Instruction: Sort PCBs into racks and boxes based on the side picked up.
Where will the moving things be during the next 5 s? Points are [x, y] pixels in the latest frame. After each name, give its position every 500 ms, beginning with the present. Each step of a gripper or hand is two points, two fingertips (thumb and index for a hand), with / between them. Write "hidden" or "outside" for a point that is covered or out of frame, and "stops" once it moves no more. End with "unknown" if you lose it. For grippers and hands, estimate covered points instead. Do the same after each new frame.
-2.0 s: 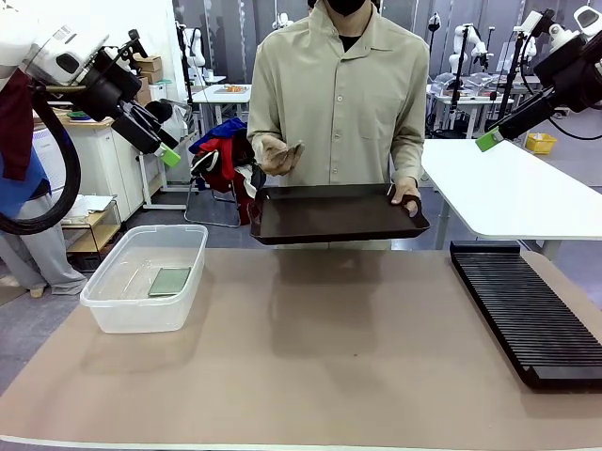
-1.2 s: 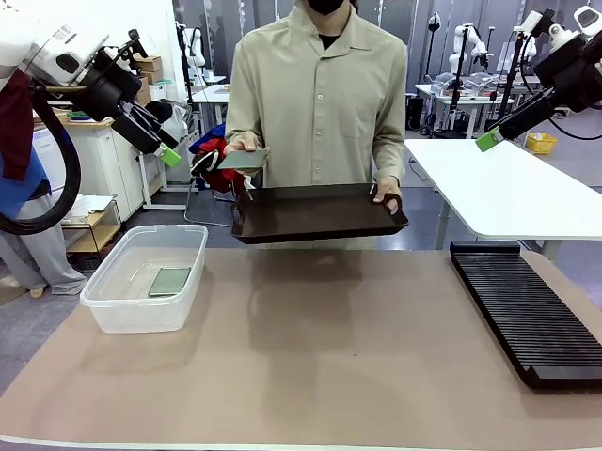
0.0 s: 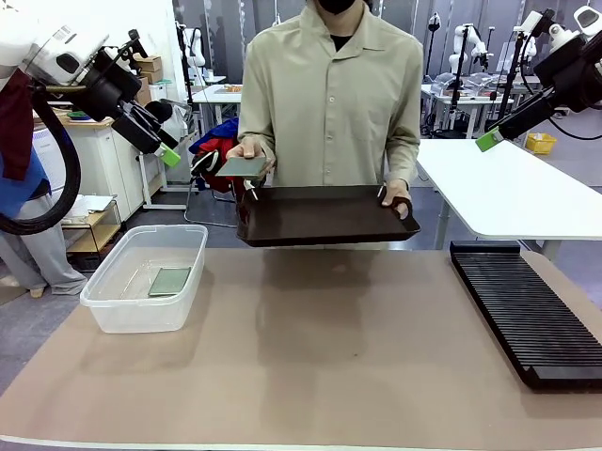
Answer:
dark brown tray: [325, 215] [331, 216] [337, 216] stops
hand on the right: [384, 204]/[400, 213] [389, 205]/[405, 214] [394, 206]/[411, 215] stops
robot's left gripper: [177, 164]/[176, 148] [184, 160]/[175, 162] [192, 137]/[183, 160] [194, 136]/[184, 157] [213, 138]/[207, 170] [225, 146]/[219, 183] [227, 142]/[228, 182] [236, 140]/[237, 180] [240, 152]/[241, 170] [240, 156]/[240, 171] [240, 164]/[240, 165]

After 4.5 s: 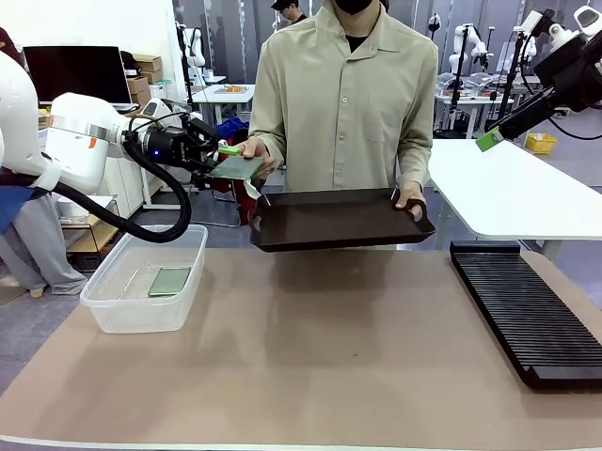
dark brown tray: [340, 220] [340, 219] [339, 216] [338, 216] [337, 217] [337, 217] [331, 215] [325, 213] [332, 213] [343, 215] [347, 215]
hand on the left: [247, 156]/[232, 158] [248, 151]/[230, 150] [248, 151]/[230, 150] [248, 151]/[230, 150] [248, 151]/[230, 150] [247, 151]/[229, 150] [248, 179]/[232, 183] [249, 208]/[235, 216] [259, 211]/[243, 220] [271, 208]/[254, 217] [276, 208]/[258, 216]
hand on the right: [397, 207]/[415, 217] [397, 206]/[414, 215] [395, 204]/[413, 213] [395, 204]/[413, 214] [395, 205]/[412, 214] [395, 205]/[412, 214] [388, 202]/[404, 211] [381, 200]/[397, 207] [390, 203]/[406, 211] [404, 208]/[420, 217] [409, 210]/[424, 218]
robot's left gripper: [240, 156]/[240, 171] [240, 164]/[240, 165] [240, 164]/[240, 165] [240, 163]/[240, 165] [240, 163]/[240, 165] [240, 163]/[240, 165] [240, 163]/[240, 165] [240, 163]/[240, 165] [240, 163]/[240, 165] [240, 164]/[240, 165] [233, 169]/[233, 170]

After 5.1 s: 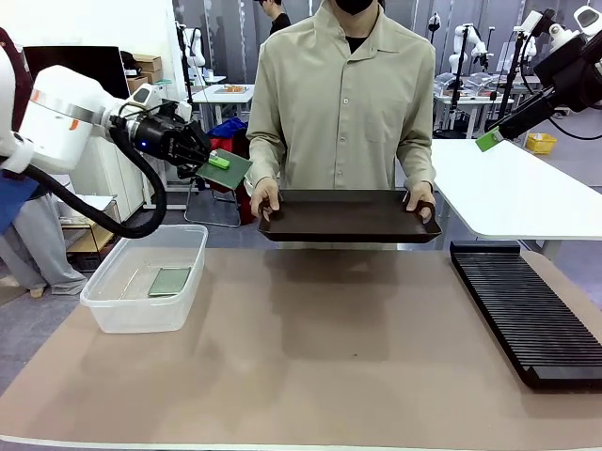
green circuit board: [224, 168] [202, 170] [172, 193] [159, 215] [155, 233] [156, 239] [161, 245] [164, 267] [166, 272] [167, 276] [166, 285]
robot's left gripper: [229, 169]/[229, 170] [204, 171]/[204, 172] [174, 193]/[173, 194] [156, 216]/[155, 217] [158, 234]/[157, 234] [159, 237]/[158, 237] [163, 244]/[162, 245] [166, 265]/[165, 266] [168, 274]/[167, 274] [172, 273]/[161, 278] [173, 253]/[147, 264]

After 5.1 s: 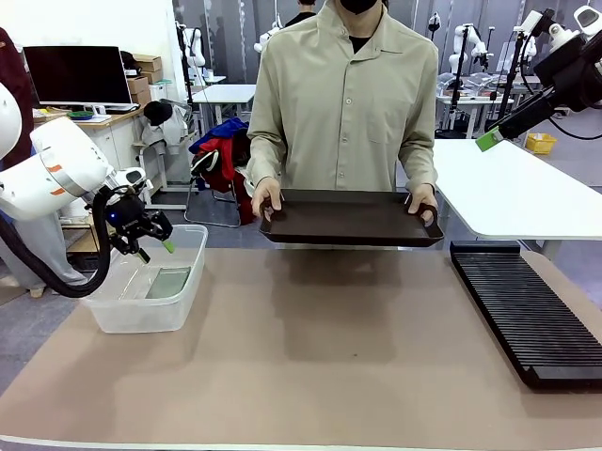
robot's left gripper: [174, 250]/[145, 262] [178, 239]/[148, 248] [178, 236]/[148, 244] [178, 235]/[148, 243] [177, 235]/[147, 243] [157, 209]/[133, 211] [143, 186]/[131, 183] [140, 175]/[129, 171] [140, 176]/[130, 172] [128, 156]/[129, 153] [123, 145]/[125, 139]

